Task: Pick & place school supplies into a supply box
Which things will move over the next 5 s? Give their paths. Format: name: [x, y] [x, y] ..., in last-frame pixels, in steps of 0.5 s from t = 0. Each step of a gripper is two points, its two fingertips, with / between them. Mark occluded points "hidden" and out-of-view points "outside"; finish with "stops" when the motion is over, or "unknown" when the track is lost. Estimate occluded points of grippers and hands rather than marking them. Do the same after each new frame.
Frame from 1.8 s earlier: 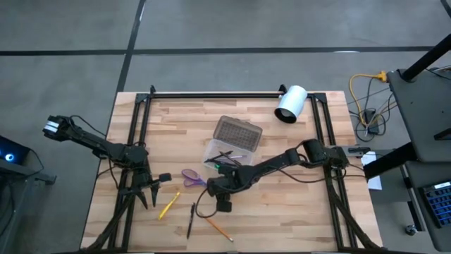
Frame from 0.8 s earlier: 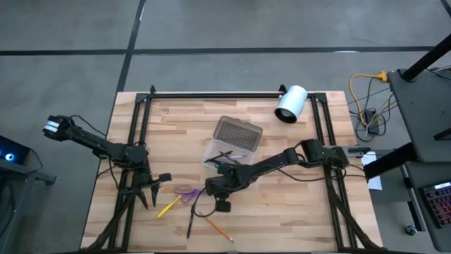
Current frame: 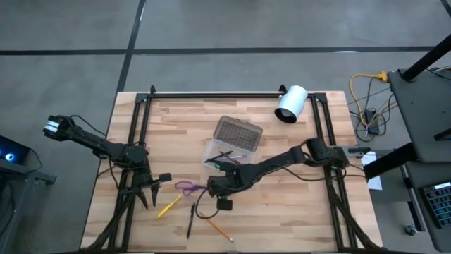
purple scissors: [193, 188] [195, 192] [197, 195] [199, 195] [199, 195] [199, 195] [199, 195] [198, 198] [200, 192] [203, 186] [208, 178]
robot's right gripper: [218, 189]/[218, 189] [219, 183]/[219, 183] [223, 195]/[223, 195] [225, 195]/[225, 195] [217, 194]/[217, 191] [212, 197]/[211, 191] [210, 200]/[210, 194] [211, 197]/[210, 195] [211, 194]/[211, 192] [214, 185]/[214, 183] [218, 178]/[218, 176]

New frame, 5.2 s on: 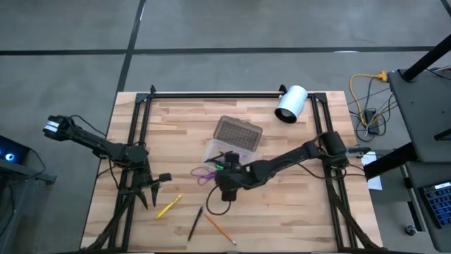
purple scissors: [209, 175] [216, 163] [218, 158] [220, 157] [222, 156] [224, 155] stops
robot's right gripper: [219, 176]/[219, 174] [225, 164]/[226, 163] [227, 160]/[227, 159] [231, 155]/[231, 154] [232, 155]/[232, 153] [232, 155]/[232, 154] [232, 156]/[232, 155] [233, 158]/[233, 156] [233, 159]/[233, 155] [230, 165]/[231, 161] [228, 184]/[228, 180]

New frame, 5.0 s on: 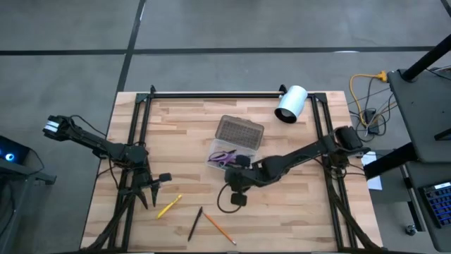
robot's right gripper: [228, 184]/[228, 180] [231, 196]/[231, 192] [229, 207]/[229, 203] [222, 218]/[223, 214] [222, 225]/[223, 221] [225, 231]/[226, 227] [226, 243]/[227, 239] [228, 241]/[230, 237] [231, 234]/[232, 231] [232, 229]/[232, 227] [234, 229]/[234, 228]

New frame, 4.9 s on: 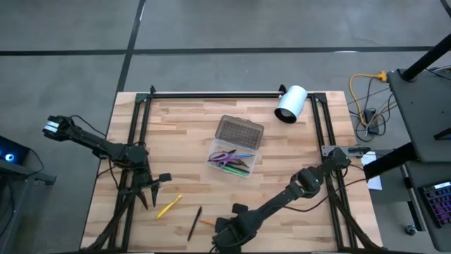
orange pencil: [220, 226] [220, 226] [223, 221] [223, 216] [223, 211] [223, 198] [223, 182] [223, 175] [234, 157] [234, 154] [235, 151]
black pen: [195, 224] [195, 223] [198, 218] [200, 214] stops
robot's right gripper: [233, 229]/[233, 227] [234, 228]/[234, 228] [236, 223]/[237, 223] [237, 221]/[237, 221] [235, 217]/[235, 217] [236, 202]/[237, 201] [236, 189]/[236, 189] [235, 180]/[235, 180] [245, 163]/[245, 163] [249, 153]/[249, 153] [244, 149]/[244, 149]

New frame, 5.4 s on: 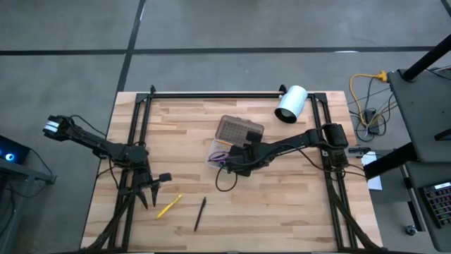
robot's right gripper: [244, 149]/[245, 149] [244, 149]/[244, 149] [244, 152]/[245, 150] [243, 152]/[245, 148] [242, 146]/[243, 143] [239, 172]/[238, 169] [261, 163]/[260, 159] [269, 159]/[268, 154] [281, 157]/[280, 154] [299, 152]/[298, 148] [297, 152]/[297, 149]

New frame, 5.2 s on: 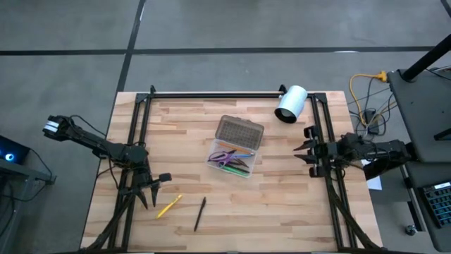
robot's left gripper: [154, 207]/[148, 209] [154, 207]/[148, 209] [154, 207]/[148, 209] [154, 207]/[148, 209] [173, 194]/[168, 198] [176, 190]/[172, 194] [186, 186]/[183, 190] [196, 179]/[195, 184] [193, 173]/[195, 177] [195, 180]/[198, 184] [196, 195]/[199, 198]
robot's right gripper: [294, 154]/[294, 150] [287, 160]/[287, 156] stops

